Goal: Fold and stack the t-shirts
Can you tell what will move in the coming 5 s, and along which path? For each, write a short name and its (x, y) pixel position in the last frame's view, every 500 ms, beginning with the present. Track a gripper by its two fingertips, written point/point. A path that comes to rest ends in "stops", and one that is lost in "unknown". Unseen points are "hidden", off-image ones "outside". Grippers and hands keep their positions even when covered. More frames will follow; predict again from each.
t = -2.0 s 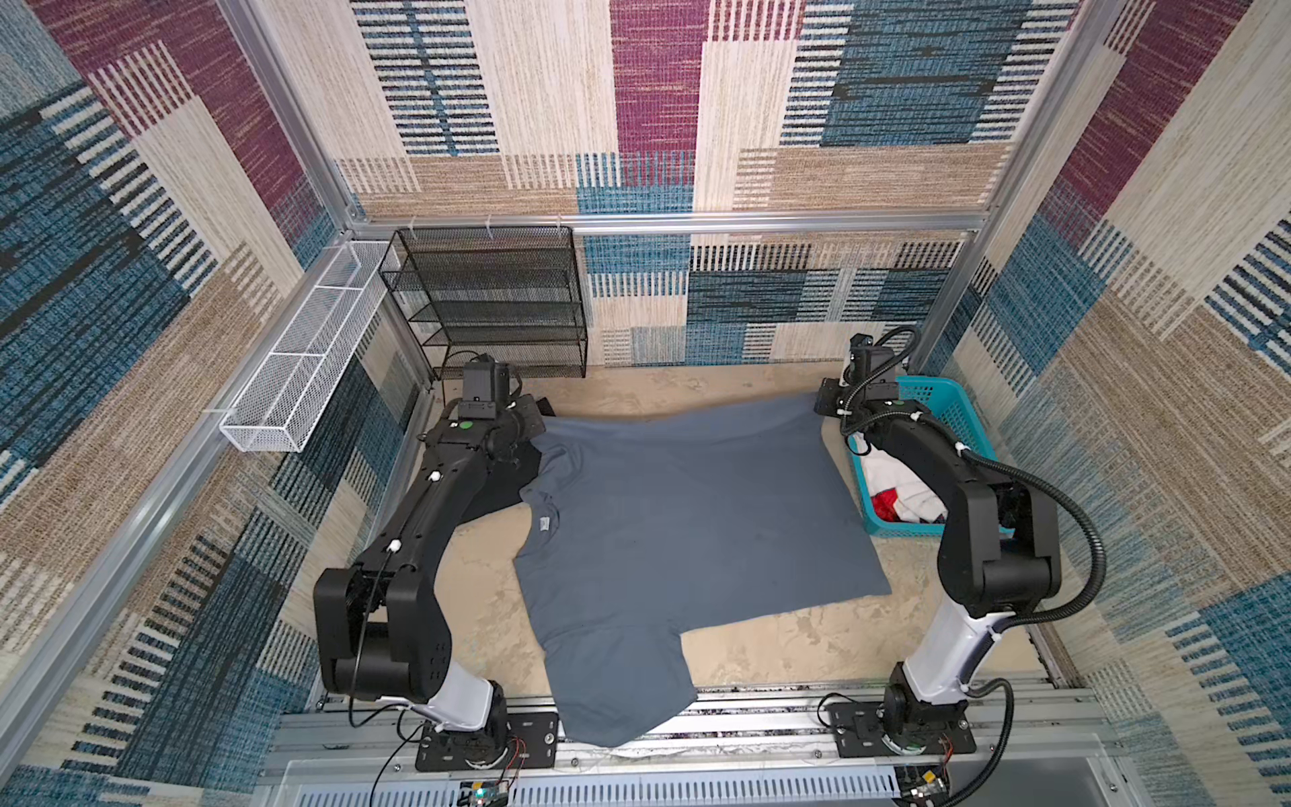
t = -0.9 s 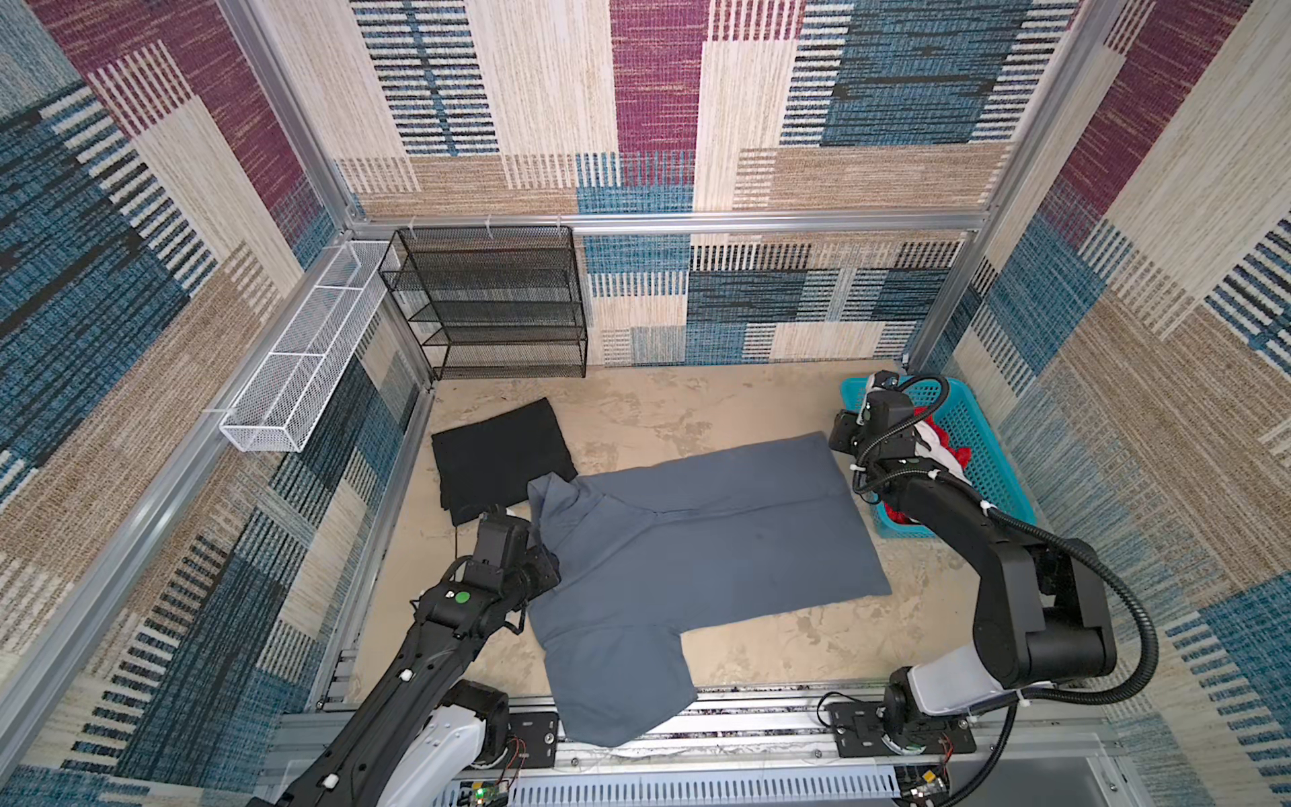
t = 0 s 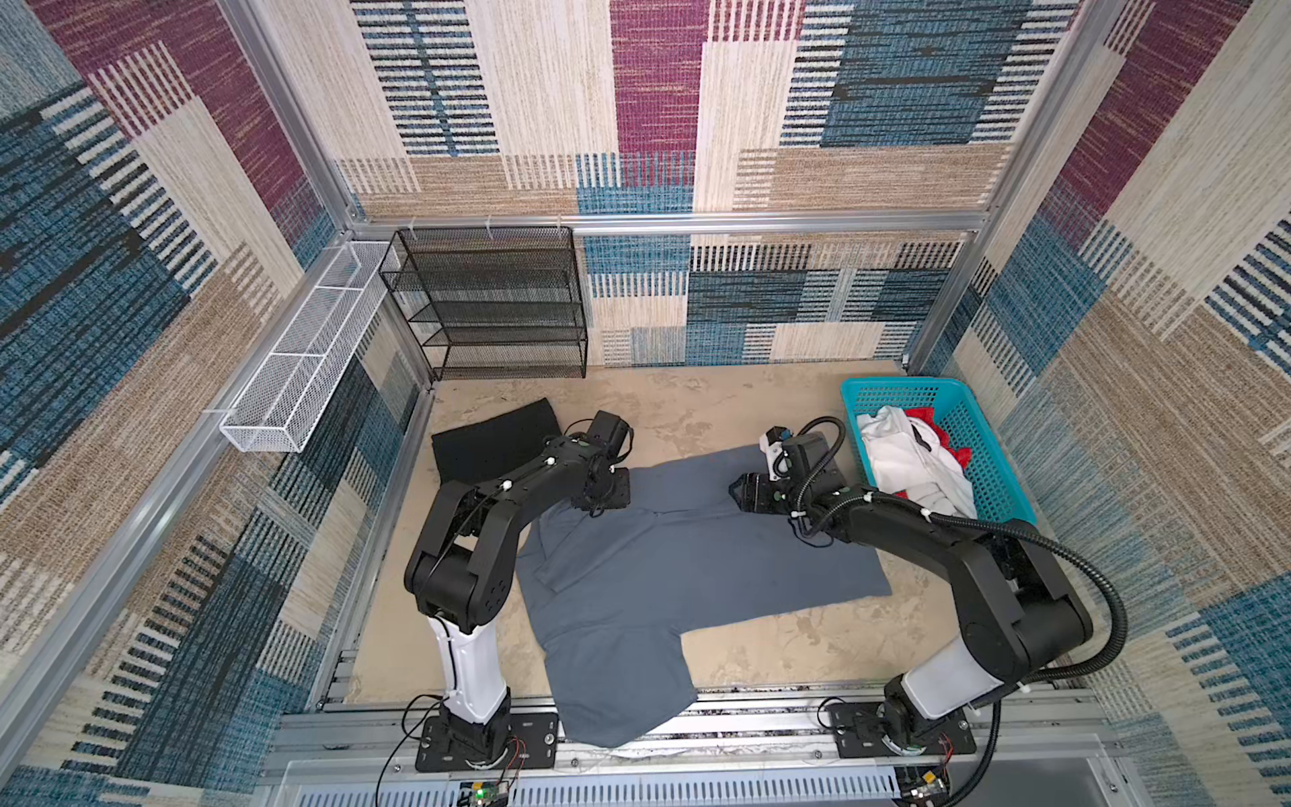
left gripper: (619, 506)/(627, 498) (621, 506)/(629, 498) (623, 506)/(629, 500) (622, 506)/(628, 501) (622, 506)/(626, 502) (655, 519)/(659, 514) (712, 540)/(716, 535) (658, 533)/(666, 523) (546, 506)/(557, 496) stops

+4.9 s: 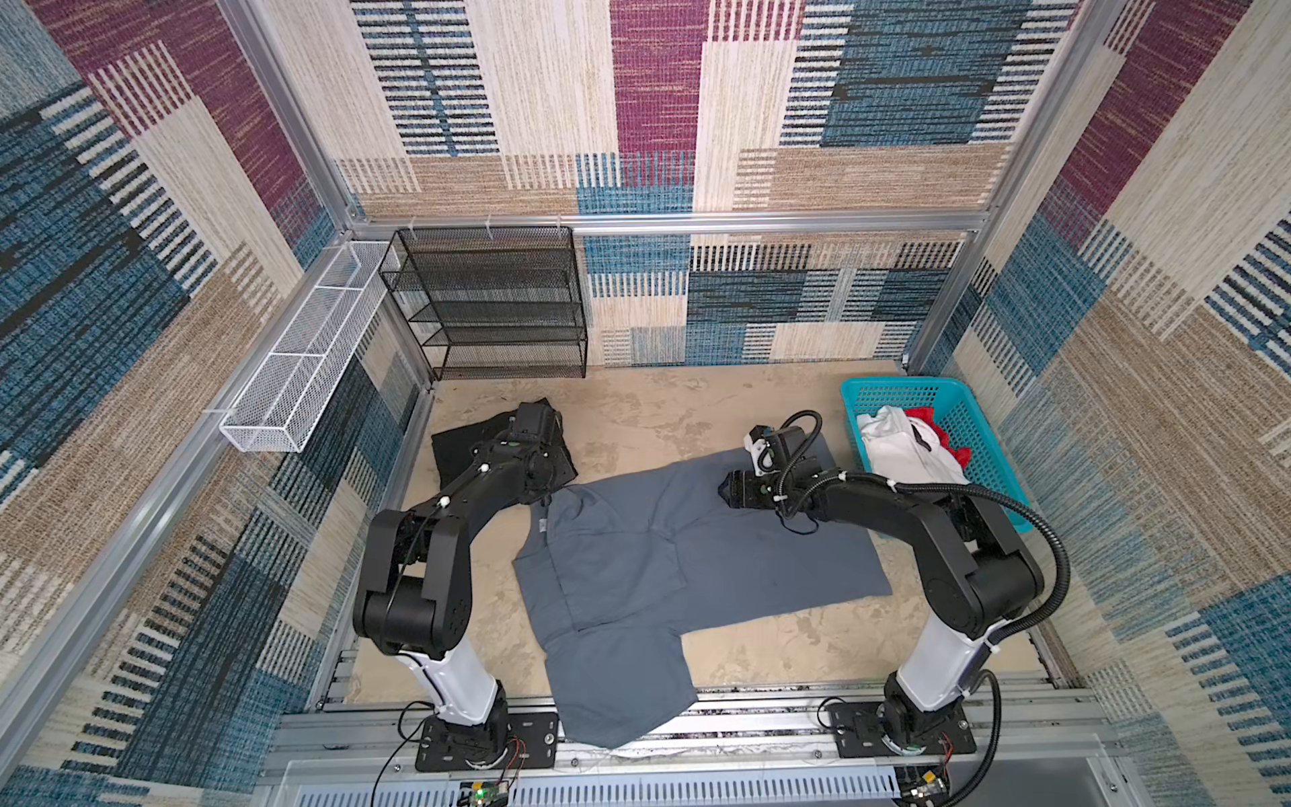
grey-blue t-shirt: (676, 563) (679, 562) (682, 560) (686, 559) (669, 552) (653, 520) (648, 512) stops
left gripper: (545, 498)/(555, 490) (547, 498)/(555, 491) (549, 497)/(555, 492) (551, 496)/(555, 492) (544, 469)/(548, 465) (535, 430)/(539, 426) (533, 462)/(541, 452) (560, 562)/(572, 549) (557, 659)/(574, 644) (559, 682)/(579, 668) (545, 658)/(557, 648)
right gripper: (718, 486)/(724, 496) (728, 475)/(734, 485) (738, 465)/(743, 473) (748, 454)/(752, 462) (743, 452)/(747, 460) (734, 431)/(738, 439) (737, 450)/(743, 463) (753, 503)/(761, 518) (776, 524)/(784, 540) (811, 516)/(817, 531) (813, 525)/(821, 539)

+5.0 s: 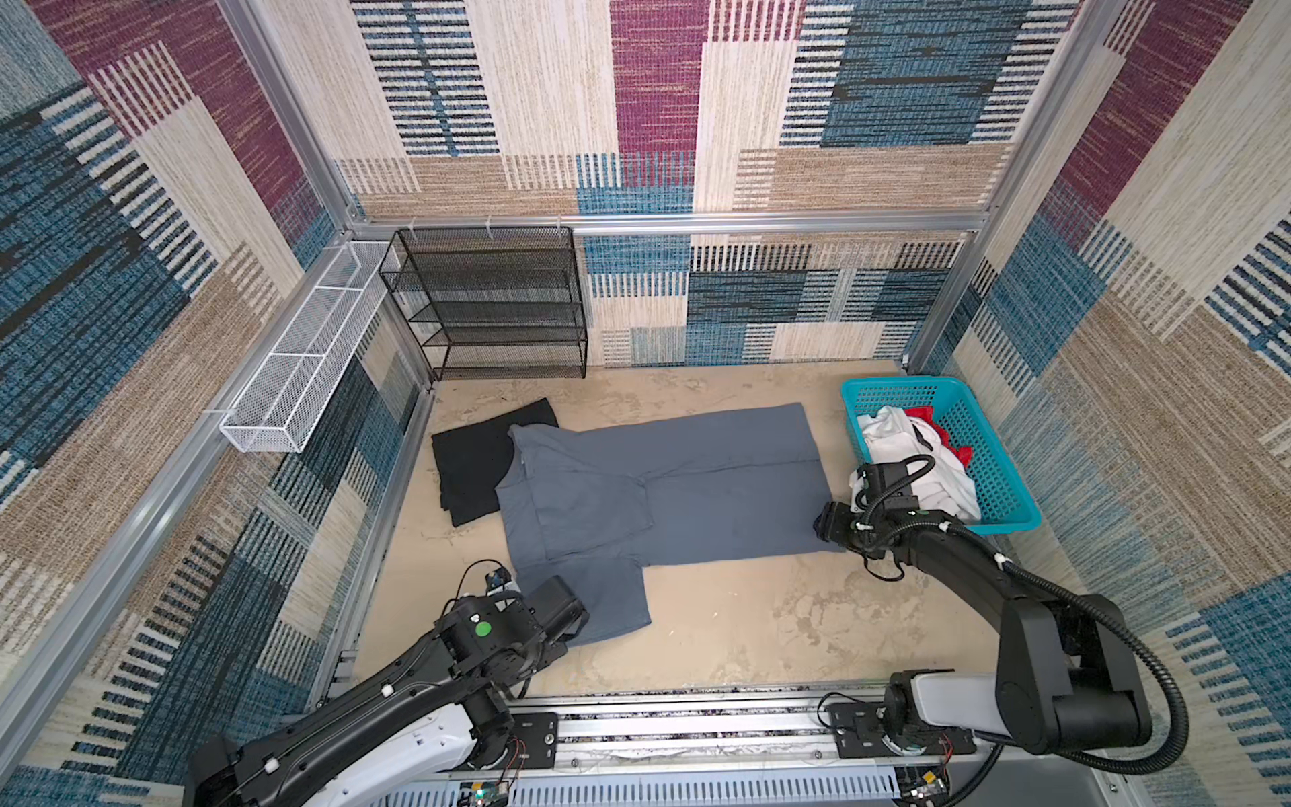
grey-blue t-shirt: (648, 506) (648, 504) (648, 504) (648, 504) (648, 504) (648, 506) (645, 511) (646, 507) (651, 506) (658, 488) (662, 477)
left gripper: (545, 658)/(557, 648) (535, 644)/(543, 636) (533, 641)/(540, 634) (533, 640)/(539, 633) (531, 641)/(535, 635) (527, 643)/(531, 637) (513, 637)/(517, 631) (521, 615)/(525, 609) (541, 588)/(545, 582) (528, 521)/(532, 515) (521, 467)/(525, 461)
right gripper: (813, 525)/(821, 539) (827, 529)/(833, 541) (825, 536)/(829, 546) (823, 542)/(827, 550) (820, 541)/(822, 547) (817, 543)/(819, 549) (813, 544)/(815, 550) (824, 525)/(826, 531) (826, 515)/(828, 521) (820, 489)/(822, 495) (812, 469)/(814, 475)

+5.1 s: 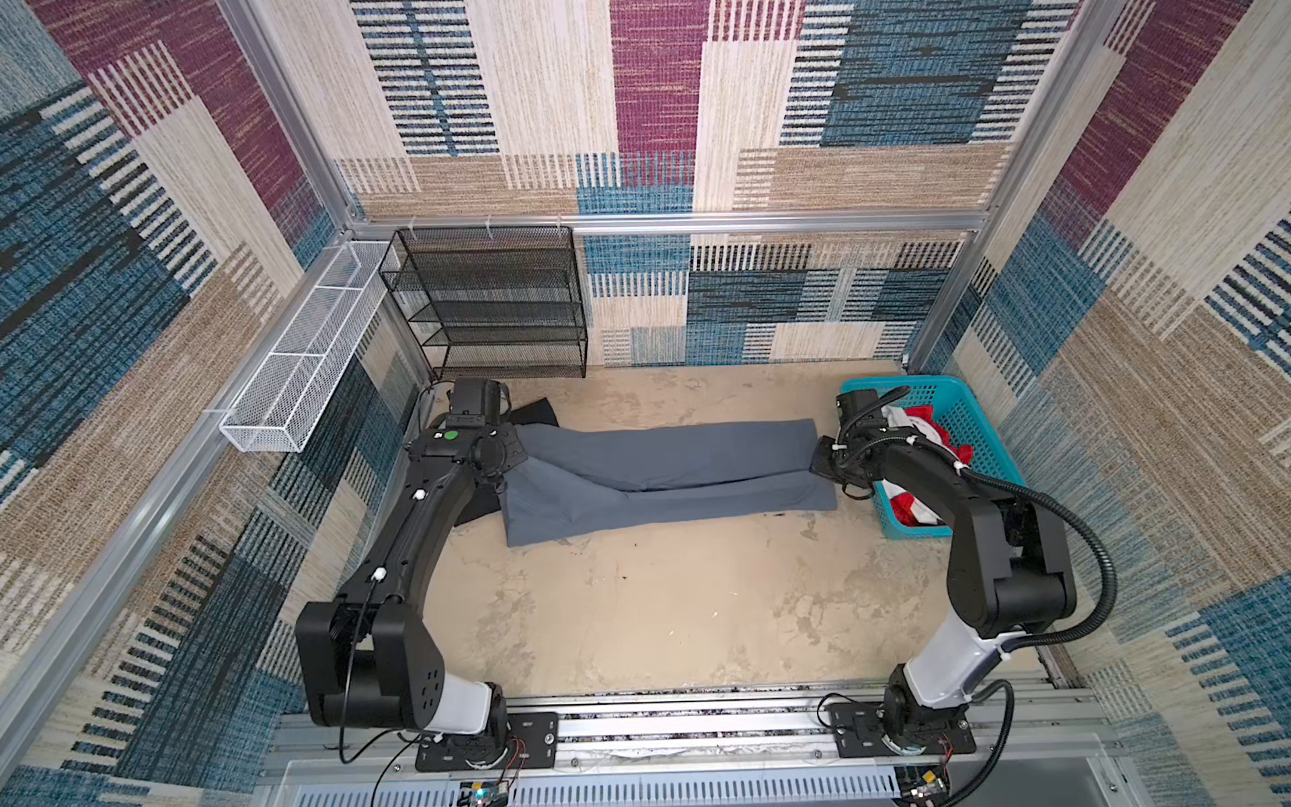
left gripper: (520, 458)/(524, 452) (529, 446)/(533, 440) (534, 431)/(539, 425) (571, 497)/(582, 485) (583, 505)/(594, 494) (590, 488)/(598, 481) (601, 447)/(605, 441) (609, 436)/(616, 429) (570, 485)/(581, 473) (524, 533)/(537, 521) (524, 537)/(530, 529)
right gripper: (811, 466)/(813, 472) (806, 458)/(808, 464) (808, 449)/(810, 456) (782, 468)/(786, 480) (783, 479)/(787, 490) (789, 484)/(791, 494) (791, 486)/(793, 494) (791, 484)/(793, 492) (797, 489)/(800, 498) (807, 496)/(811, 506) (813, 498)/(815, 504)

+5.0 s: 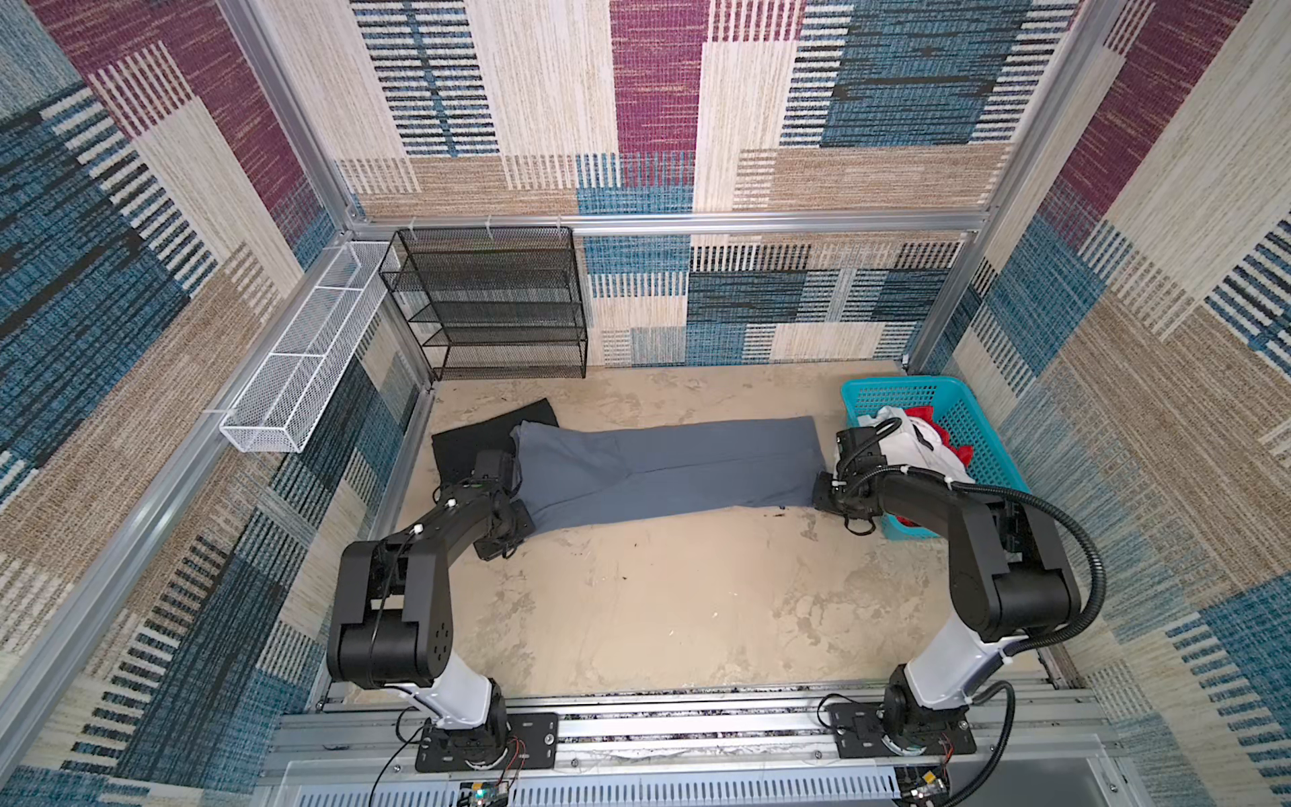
grey-blue t-shirt: (662, 470) (666, 478) (676, 488) (680, 490) (676, 489) (696, 490) (704, 494) (706, 496) (720, 495) (698, 522) (688, 526)
left gripper: (524, 537)/(530, 529) (512, 545)/(516, 539) (510, 545)/(516, 539) (512, 486)/(522, 474) (501, 475)/(508, 465) (478, 472)/(484, 464) (524, 470)/(537, 460) (613, 498)/(621, 492) (637, 450)/(643, 444) (646, 416)/(652, 410) (646, 437)/(655, 429)
right gripper: (813, 498)/(815, 504) (821, 498)/(823, 504) (837, 516)/(839, 523) (809, 480)/(813, 492) (746, 470)/(750, 479) (740, 468)/(744, 476) (752, 480)/(756, 488) (752, 484)/(756, 492) (739, 511)/(743, 519) (691, 552)/(695, 560) (697, 540)/(703, 552)

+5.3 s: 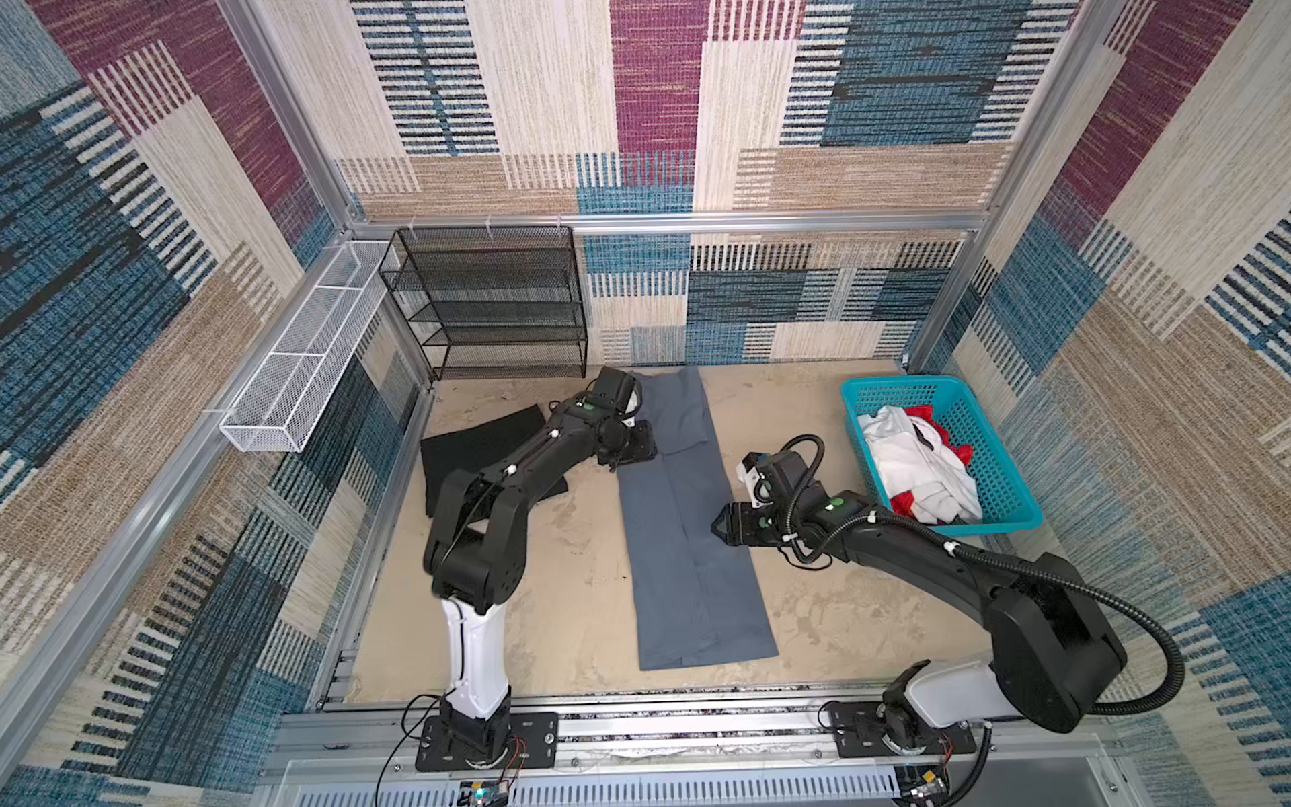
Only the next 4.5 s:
left gripper: (645, 458)/(656, 448) (651, 482)/(660, 474) (654, 499)/(663, 493) (630, 565)/(640, 554) (614, 631)/(625, 618) (619, 649)/(629, 638) (619, 652)/(626, 643) (625, 653)/(630, 646) (622, 660)/(626, 654) (614, 660)/(618, 654)
right gripper: (710, 525)/(718, 539) (709, 552)/(716, 562) (706, 573)/(713, 581) (723, 596)/(732, 607) (736, 626)/(746, 638) (731, 640)/(740, 651) (729, 640)/(737, 650) (733, 643)/(738, 650) (737, 638)/(742, 644) (739, 622)/(743, 628)

